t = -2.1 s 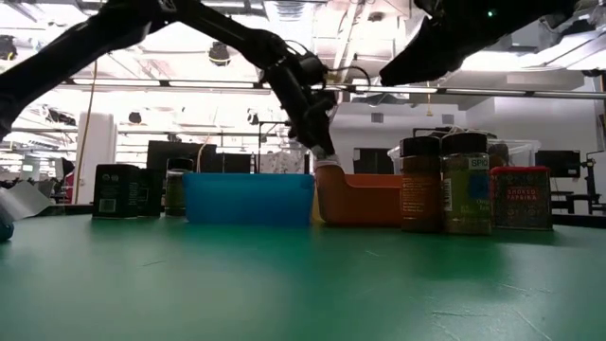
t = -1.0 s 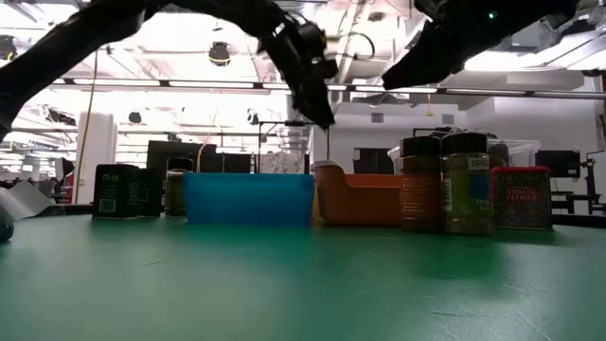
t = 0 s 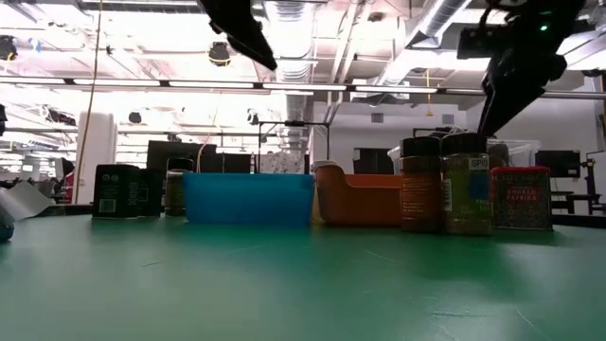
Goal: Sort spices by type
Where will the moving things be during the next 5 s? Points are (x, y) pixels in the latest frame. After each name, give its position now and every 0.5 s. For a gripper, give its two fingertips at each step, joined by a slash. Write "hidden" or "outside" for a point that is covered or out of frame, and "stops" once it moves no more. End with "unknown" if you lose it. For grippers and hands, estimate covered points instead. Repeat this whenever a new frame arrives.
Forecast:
red smoked paprika tin: (521, 198) (521, 198) (521, 198) (521, 198) (530, 198) (548, 196) (550, 192) (553, 187) (522, 157) (442, 111) (374, 149)
robot's left gripper: (276, 66)/(271, 57) (261, 69)/(253, 61) (257, 72)/(248, 64) (259, 74)/(250, 67) (253, 79)/(243, 73) (247, 83)/(236, 77) (247, 84)/(236, 79) (241, 87)/(231, 82) (241, 86)/(230, 84) (233, 90)/(226, 87) (208, 86)/(204, 77)
robot's right gripper: (480, 137)/(477, 135) (500, 166)/(489, 164) (504, 165)/(489, 166) (500, 153)/(483, 156) (511, 182)/(486, 182) (537, 182)/(509, 185) (563, 161)/(522, 158) (577, 194)/(533, 187) (536, 151)/(509, 149) (438, 105)/(426, 102) (383, 146)/(360, 139)

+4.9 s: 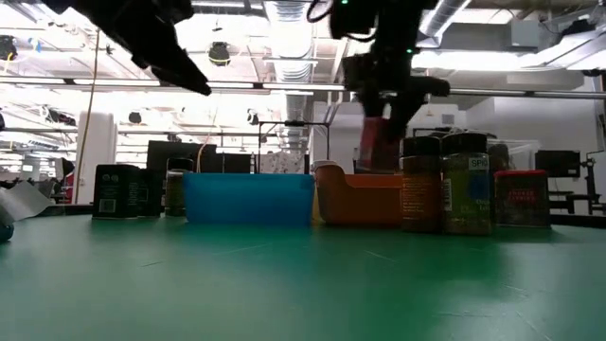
red smoked paprika tin: (379, 147) (359, 159) (352, 179) (353, 189) (350, 190) (347, 194) stops
robot's left gripper: (211, 89)/(206, 81) (205, 82)/(201, 71) (202, 86)/(197, 75) (198, 90)/(192, 81) (197, 91)/(190, 82) (196, 92)/(188, 83) (197, 88)/(189, 78) (195, 91)/(188, 80) stops
robot's right gripper: (390, 142)/(371, 136) (379, 153)/(348, 147) (367, 177)/(334, 172) (371, 183)/(338, 178) (367, 178)/(334, 171) (374, 169)/(326, 157) (424, 127)/(388, 124) (475, 137)/(464, 135) (509, 145)/(519, 142) (514, 172)/(521, 169) (525, 188)/(528, 186)

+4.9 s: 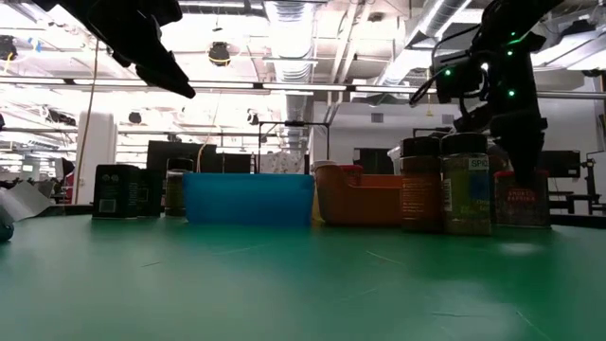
red smoked paprika tin: (522, 198) (516, 196) (504, 149) (433, 94) (409, 119) (390, 150) (379, 172) (379, 180) (380, 189) stops
robot's left gripper: (194, 92)/(187, 81) (198, 89)/(192, 77) (202, 85)/(196, 72) (208, 77)/(203, 62) (206, 79)/(203, 64) (201, 85)/(197, 71) (198, 89)/(193, 76) (198, 89)/(193, 76) (191, 102)/(192, 93) (166, 135)/(168, 130) (134, 141)/(121, 140)
robot's right gripper: (524, 187)/(527, 184) (520, 184)/(521, 184) (508, 136)/(509, 141) (441, 82)/(443, 89) (411, 121)/(395, 121) (409, 150)/(379, 148) (396, 165)/(359, 161) (398, 164)/(359, 159) (384, 118)/(356, 110) (403, 76)/(384, 73) (426, 45)/(425, 46)

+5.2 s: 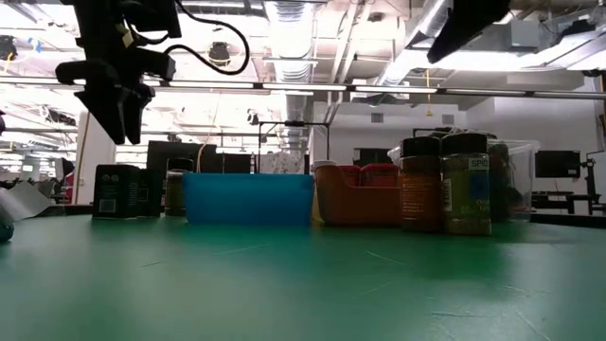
black spice tin with barcode: (116, 191) (116, 191) (116, 191) (115, 191) (109, 191) (106, 191) (100, 191) (109, 179) (151, 142) (197, 138) (243, 134)
robot's left gripper: (137, 142)/(122, 142) (134, 159)/(122, 161) (140, 164)/(121, 169) (136, 169)/(116, 169) (125, 170)/(99, 166) (123, 170)/(93, 167) (114, 190)/(84, 192) (112, 181)/(99, 181) (165, 138)/(155, 135) (234, 137)/(228, 136) (271, 132)/(267, 132)
robot's right gripper: (428, 58)/(429, 61) (423, 69)/(423, 77) (424, 71)/(422, 78) (417, 94)/(416, 95) (417, 91)/(417, 91) (417, 91)/(417, 91) (414, 88)/(415, 90) (414, 88)/(415, 90) (416, 89)/(417, 91) (413, 91)/(416, 93) (418, 88)/(420, 91)

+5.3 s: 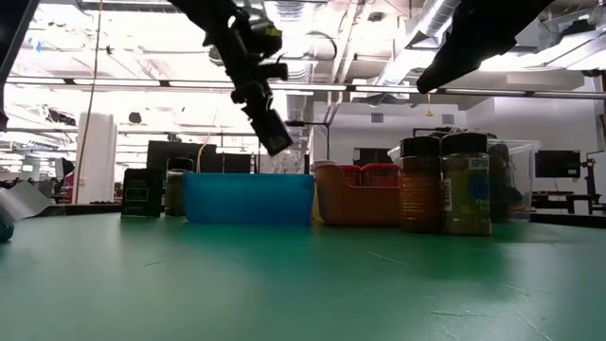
black spice tin with barcode: (271, 132) (268, 178) hidden hidden hidden hidden hidden hidden hidden hidden hidden
black spice tin: (142, 192) (142, 192) (142, 192) (142, 192) (142, 192) (142, 192) (142, 192) (142, 192) (138, 192) (131, 191) (124, 190)
robot's left gripper: (274, 133)/(272, 134) (269, 168)/(266, 170) (267, 173)/(264, 175) (265, 176)/(261, 180) (269, 152)/(267, 157) (242, 126)/(237, 127) (169, 114)/(164, 115) (146, 143)/(138, 146) (152, 168)/(140, 171) (144, 188)/(130, 187) (125, 186)/(118, 185)
robot's right gripper: (417, 88)/(419, 91) (412, 83)/(415, 88) (411, 81)/(413, 87) (412, 81)/(413, 85) (406, 81)/(408, 84) (414, 79)/(415, 78) (411, 65)/(412, 65) (395, 15)/(392, 17) (393, 24)/(391, 29) (395, 22)/(393, 27) (396, 45)/(394, 47)

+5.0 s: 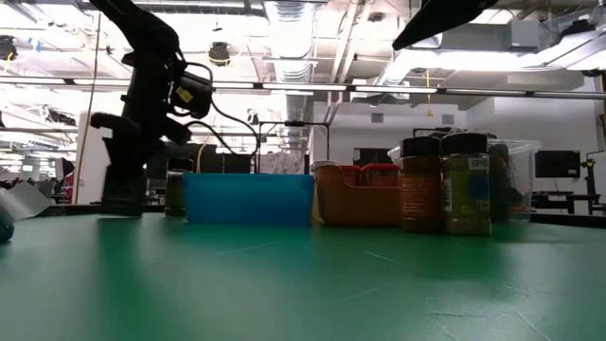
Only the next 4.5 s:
black spice tin: (124, 190) (172, 175) (220, 161) (249, 152) hidden hidden hidden hidden hidden hidden
robot's left gripper: (125, 186)/(118, 185) (146, 158)/(139, 157) (224, 134)/(221, 132) (253, 157)/(250, 157) (245, 161)/(241, 161) (238, 152)/(232, 152) (199, 154)/(198, 153) (179, 168)/(180, 163) (176, 184)/(175, 182) (176, 183)/(174, 181)
robot's right gripper: (396, 45)/(394, 47) (395, 46)/(393, 47) (391, 48)/(391, 50) (393, 54)/(393, 55) (393, 54)/(393, 55) (394, 53)/(394, 54) (396, 56)/(396, 57) (398, 58)/(397, 60) stops

